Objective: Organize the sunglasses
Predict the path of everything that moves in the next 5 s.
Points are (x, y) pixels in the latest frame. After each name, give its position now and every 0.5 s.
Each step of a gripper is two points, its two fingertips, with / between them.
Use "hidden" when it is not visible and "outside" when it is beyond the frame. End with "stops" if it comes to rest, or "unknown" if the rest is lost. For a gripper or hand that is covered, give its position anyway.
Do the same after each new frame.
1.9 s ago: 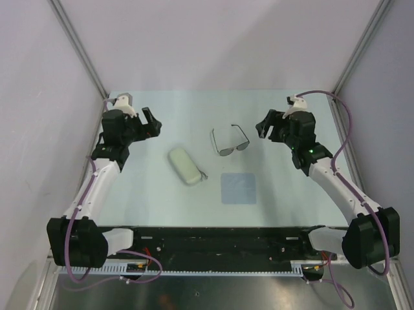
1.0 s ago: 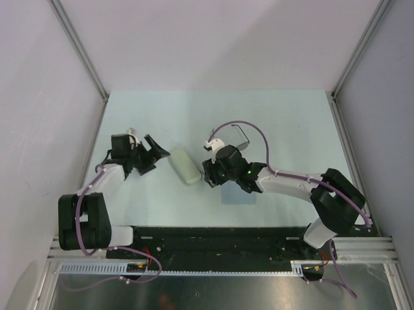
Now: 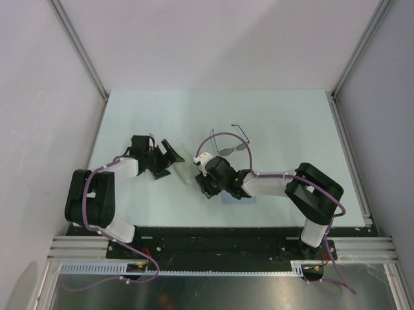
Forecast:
robot's left gripper: (170, 172)/(183, 161) (172, 171)/(184, 160) (174, 169)/(185, 159) (176, 168)/(187, 156) (180, 166)/(191, 155) stops
robot's right gripper: (202, 191)/(210, 184) (202, 184)/(208, 179) (201, 182)/(207, 177) (203, 177)/(204, 176) (203, 175)/(203, 175) (202, 181)/(202, 181) (205, 177)/(210, 175) (204, 176)/(211, 170) (205, 174)/(210, 169) (205, 178)/(210, 173) (205, 174)/(206, 173)

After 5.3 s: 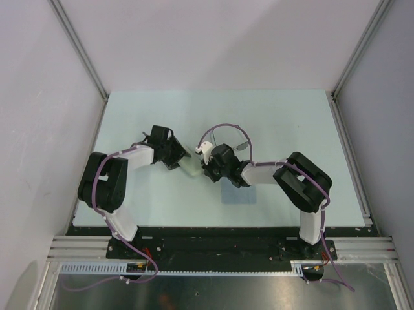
pale green glasses case: (188, 161) (186, 162) (185, 163) (186, 162) (189, 161) (196, 157) (202, 155) (200, 167) (200, 167) (204, 161) (206, 156)
robot's left gripper: (181, 165)/(189, 156) (181, 165)/(189, 156) (182, 165)/(191, 157) (182, 165)/(196, 153) (180, 165)/(195, 153) (172, 152)/(190, 145) (166, 141)/(185, 137) (178, 129)/(195, 127) (203, 146)/(211, 148) (211, 132)/(210, 143) (217, 142)/(212, 155)
robot's right gripper: (205, 173)/(205, 173) (204, 177)/(204, 177) (196, 183)/(196, 183) (194, 184)/(194, 184) (197, 174)/(197, 174) (203, 167)/(203, 167) (210, 165)/(210, 165) (216, 173)/(216, 173) (223, 163)/(223, 163) (225, 144)/(225, 144) (225, 133)/(225, 133)

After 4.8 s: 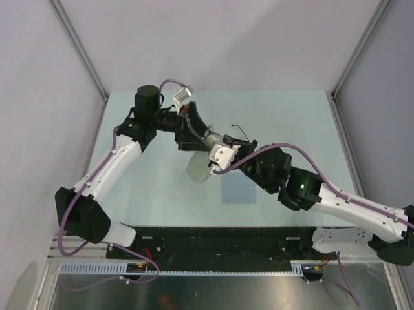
pale green glasses case: (206, 158) (206, 153) (207, 151) (207, 148) (207, 142) (208, 133) (210, 123) (209, 118) (207, 115) stops
robot's left gripper: (214, 137)/(211, 148) (220, 150)/(214, 162) (223, 150)/(220, 156) (222, 147)/(221, 150) (218, 139)/(218, 141) (219, 131)/(220, 132) (220, 118)/(223, 116) (216, 113)/(220, 109) (212, 109)/(217, 105) (211, 107)/(216, 104) (210, 107)/(216, 104)
robot's right gripper: (224, 136)/(224, 136) (227, 131)/(227, 131) (231, 130)/(231, 130) (235, 132)/(235, 132) (237, 136)/(237, 136) (227, 143)/(227, 143) (216, 150)/(216, 150) (203, 152)/(203, 152) (197, 146)/(197, 146) (194, 141)/(194, 141) (199, 139)/(213, 129)

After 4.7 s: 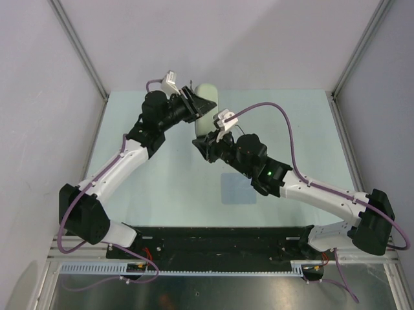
pale green glasses case: (206, 112) (206, 112) (201, 142) (203, 158) (204, 162) (196, 165) (195, 165) (195, 165) (192, 165) stops
robot's left gripper: (210, 106)/(216, 104) (208, 107)/(214, 104) (203, 139)/(209, 136) (203, 155)/(210, 152) (199, 159)/(210, 155) (184, 159)/(202, 155) (185, 152)/(203, 147) (185, 156)/(204, 151) (183, 157)/(202, 154) (182, 160)/(201, 158) (179, 158)/(199, 156)
robot's right gripper: (193, 141)/(197, 138) (225, 119)/(241, 113) (232, 132)/(244, 131) (225, 149)/(237, 149) (223, 151)/(234, 151) (222, 155)/(233, 154) (217, 166)/(222, 166) (211, 169)/(217, 167) (204, 172)/(214, 168) (205, 170)/(215, 167) (206, 165)/(217, 163)

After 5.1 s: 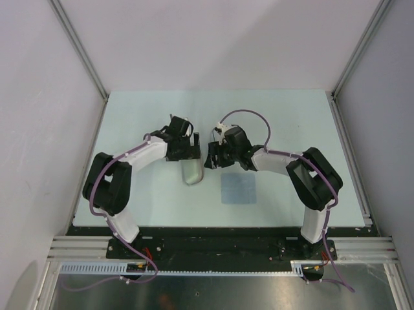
pale green glasses case: (191, 166) (190, 166) (192, 166) (190, 165) (187, 165) (186, 166) (184, 167) (186, 165) (188, 162) (187, 163) (183, 166)
robot's left gripper: (179, 159)/(199, 157) (178, 160)/(196, 159) (173, 165)/(188, 164) (165, 169)/(177, 168) (167, 170)/(173, 170) (170, 160)/(174, 160) (170, 157)/(173, 158) (172, 155)/(172, 155) (178, 147)/(178, 147) (180, 149)/(180, 149) (182, 151)/(182, 151)
robot's right gripper: (205, 165)/(216, 163) (200, 164)/(210, 162) (202, 167)/(207, 166) (203, 168)/(207, 167) (202, 168)/(207, 167) (200, 167)/(208, 166) (203, 157)/(213, 156) (206, 152)/(216, 151) (206, 155)/(215, 153) (204, 160)/(212, 158) (203, 166)/(211, 163)

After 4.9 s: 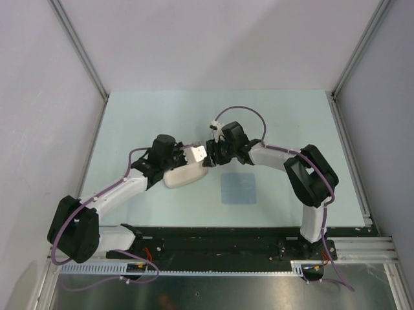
robot's left gripper: (181, 152)/(181, 152) (186, 147)/(188, 153) (181, 140)/(187, 150) (162, 131)/(184, 140) (172, 151)/(186, 151) (181, 173)/(187, 172) (181, 181)/(185, 180) (182, 180)/(185, 179) (184, 179)/(186, 179) (180, 176)/(187, 174) (177, 164)/(185, 163)
robot's right gripper: (203, 165)/(211, 163) (204, 169)/(211, 168) (204, 169)/(213, 167) (203, 162)/(213, 160) (196, 154)/(203, 152) (195, 169)/(200, 168) (193, 167)/(197, 166) (181, 156)/(186, 156) (189, 150)/(194, 151) (188, 149)/(195, 149) (186, 138)/(194, 138)

